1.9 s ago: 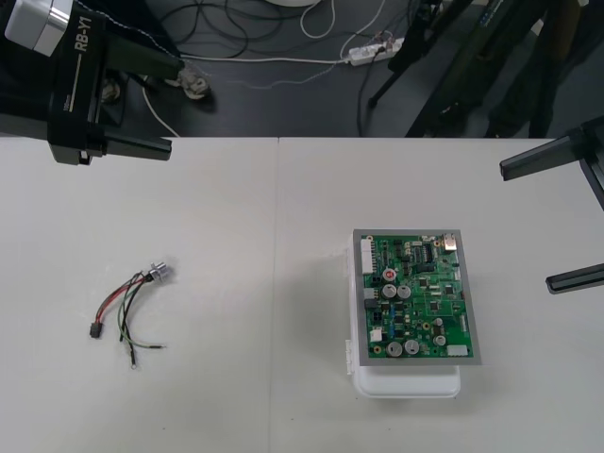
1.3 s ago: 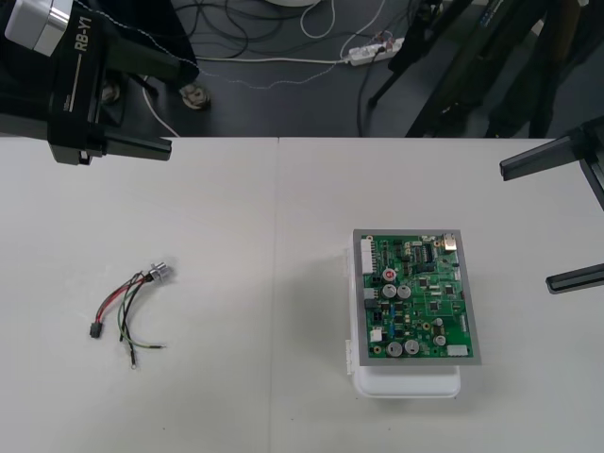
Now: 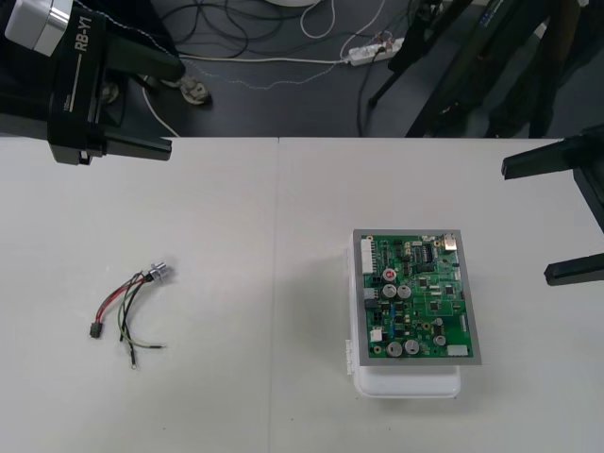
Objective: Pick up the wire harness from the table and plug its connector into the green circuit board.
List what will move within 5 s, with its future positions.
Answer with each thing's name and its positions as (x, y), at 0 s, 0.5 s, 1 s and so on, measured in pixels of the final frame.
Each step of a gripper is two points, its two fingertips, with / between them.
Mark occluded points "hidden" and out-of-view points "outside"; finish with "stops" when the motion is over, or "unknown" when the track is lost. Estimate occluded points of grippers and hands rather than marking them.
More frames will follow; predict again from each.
robot's left gripper: (168, 152)/(176, 82) (168, 152)/(177, 82) (168, 152)/(177, 83) (180, 173)/(189, 107) (181, 183)/(189, 117) (139, 222)/(166, 168) (113, 251)/(158, 238) (91, 230)/(134, 245) (109, 216)/(146, 239) (117, 241)/(151, 264) (124, 261)/(157, 282)
robot's right gripper: (541, 265)/(503, 172) (582, 237)/(538, 148) outside/(572, 123) outside/(602, 105) outside outside outside outside outside/(586, 154) outside/(575, 162) outside/(577, 160)

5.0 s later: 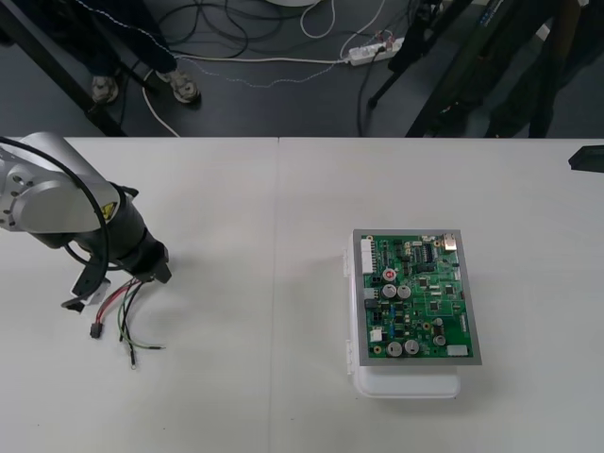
wire harness: (131, 306) (131, 306) (131, 306) (131, 306) (131, 306) (130, 309) (136, 300) (157, 241) (140, 183) (124, 126) (124, 83)
robot's left gripper: (124, 261)/(157, 282) (134, 264)/(166, 285) (133, 262)/(164, 284) (130, 270)/(161, 292) (136, 267)/(166, 289) (148, 277)/(160, 286) (152, 269)/(165, 276) (161, 214)/(176, 217) (138, 155)/(154, 151) (110, 107)/(125, 88) (91, 37)/outside
robot's right gripper: outside/(577, 160) outside/(577, 160) outside/(577, 160) outside/(575, 161) outside/(574, 161) outside/(574, 161) outside/(573, 162) outside/(572, 162) outside/(572, 163) outside/(568, 165) (580, 280)/(538, 169)

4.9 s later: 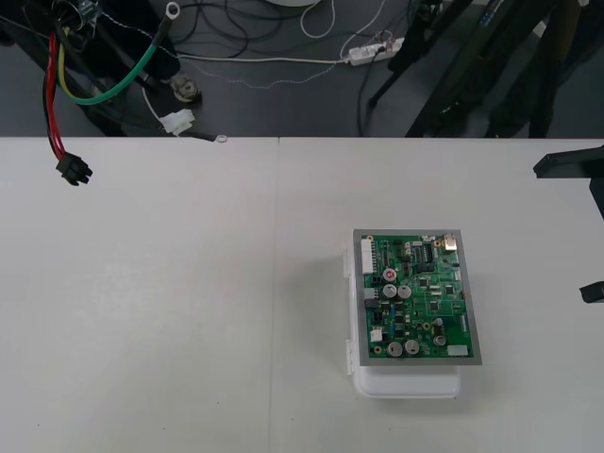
wire harness: (111, 80) (173, 94) (235, 107) (282, 135) (288, 163) (304, 154) (322, 170) (332, 193) (336, 213) (343, 228) (343, 228)
robot's left gripper: (85, 43)/(97, 9) (135, 68)/(147, 25) (200, 129)/(211, 86) (237, 181)/(246, 144) (246, 220)/(254, 187) (261, 227)/(267, 203) (282, 253)/(289, 233) (284, 286)/(294, 270) (282, 312)/(295, 297) (283, 328)/(298, 313) (283, 328)/(298, 314)
robot's right gripper: (584, 279)/(542, 169) (553, 253)/(517, 146) (529, 232)/(496, 129) (531, 235)/(486, 135) (519, 227)/(481, 134) (515, 219)/(482, 128) (537, 205)/(502, 113) (551, 181)/(494, 92) (513, 153)/(455, 70) (491, 118)/(431, 42) (479, 142)/(407, 67)

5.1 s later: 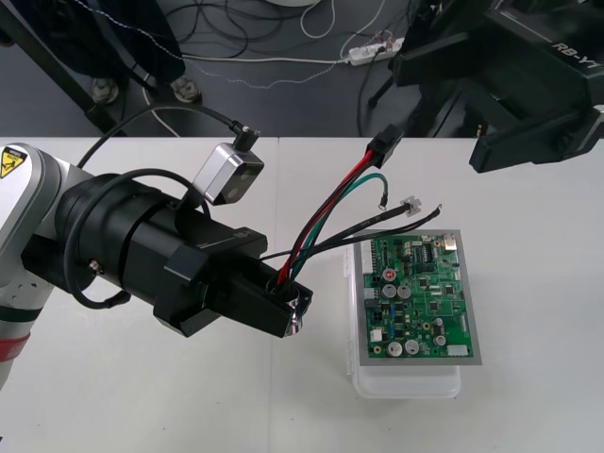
wire harness: (343, 228) (343, 228) (343, 228) (343, 228) (342, 225) (342, 225) (340, 225) (338, 220) (322, 207) (341, 203) (354, 205)
robot's left gripper: (283, 328)/(298, 314) (283, 328)/(298, 314) (283, 328)/(298, 314) (283, 328)/(298, 314) (283, 328)/(298, 314) (283, 328)/(298, 314) (282, 329)/(297, 315) (270, 327)/(298, 303) (241, 302)/(281, 262) (194, 266)/(230, 227) (194, 215)/(216, 174)
robot's right gripper: (473, 147)/(400, 72) (436, 158)/(356, 79) (413, 186)/(331, 107) (405, 177)/(341, 117) (376, 149)/(366, 140) (376, 149)/(366, 140) (376, 149)/(366, 140) (376, 149)/(366, 139) (376, 149)/(366, 139) (376, 149)/(366, 140) (383, 150)/(373, 140)

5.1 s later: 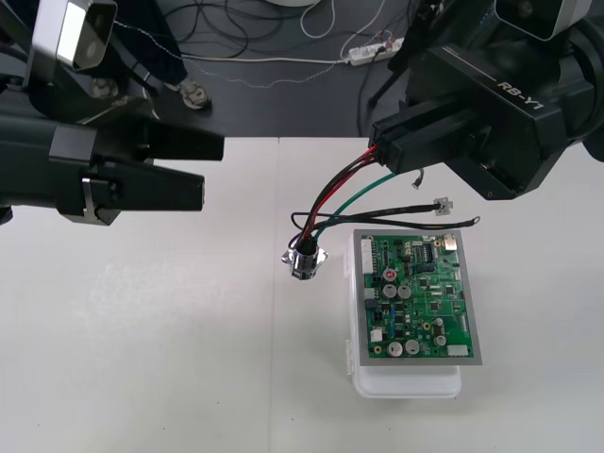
wire harness: (355, 205) (353, 153) (346, 176) (347, 185) (347, 186) (347, 187) (347, 188) (347, 188) (348, 187) (351, 185) (354, 184)
robot's left gripper: (200, 200)/(220, 159) (228, 140)/(229, 101) (259, 137)/(254, 83) (286, 158)/(285, 85) (320, 196)/(322, 110) (341, 198)/(343, 108) (354, 194)/(351, 99) (355, 199)/(352, 93) (354, 170)/(352, 115) (353, 142)/(353, 140) (354, 142)/(353, 140)
robot's right gripper: (387, 151)/(377, 141) (389, 106)/(385, 95) (369, 128)/(368, 115) (370, 136)/(369, 122) (371, 139)/(370, 125) (371, 140)/(370, 125) (371, 140)/(370, 125) (371, 140)/(370, 126) (371, 140)/(370, 126) (373, 138)/(372, 124) (373, 144)/(372, 119)

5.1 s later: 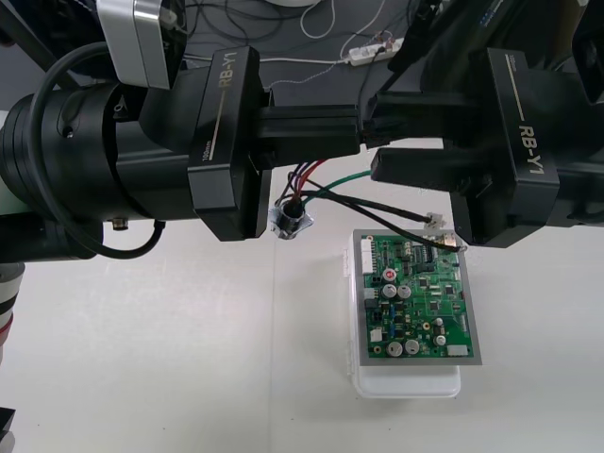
wire harness: (354, 184) (357, 184) (334, 193) (290, 190) (275, 235) (261, 280) (257, 304) (270, 303) (282, 307) (291, 310) (293, 310)
robot's left gripper: (353, 142)/(353, 140) (353, 141)/(353, 139) (328, 164)/(328, 163) (279, 163)/(279, 161) (235, 209)/(236, 208) (238, 268)/(238, 267) (243, 297)/(244, 297) (259, 298)/(259, 297) (274, 298)/(275, 297) (286, 301)/(286, 300) (292, 301)/(292, 300)
robot's right gripper: (373, 155)/(371, 109) (375, 198)/(369, 75) (397, 250)/(377, 130) (436, 306)/(409, 201) (451, 278)/(441, 193) (498, 302)/(492, 223) (510, 303)/(504, 231) (512, 321)/(500, 256) (505, 325)/(490, 264) (497, 313)/(485, 252) (487, 316)/(474, 256)

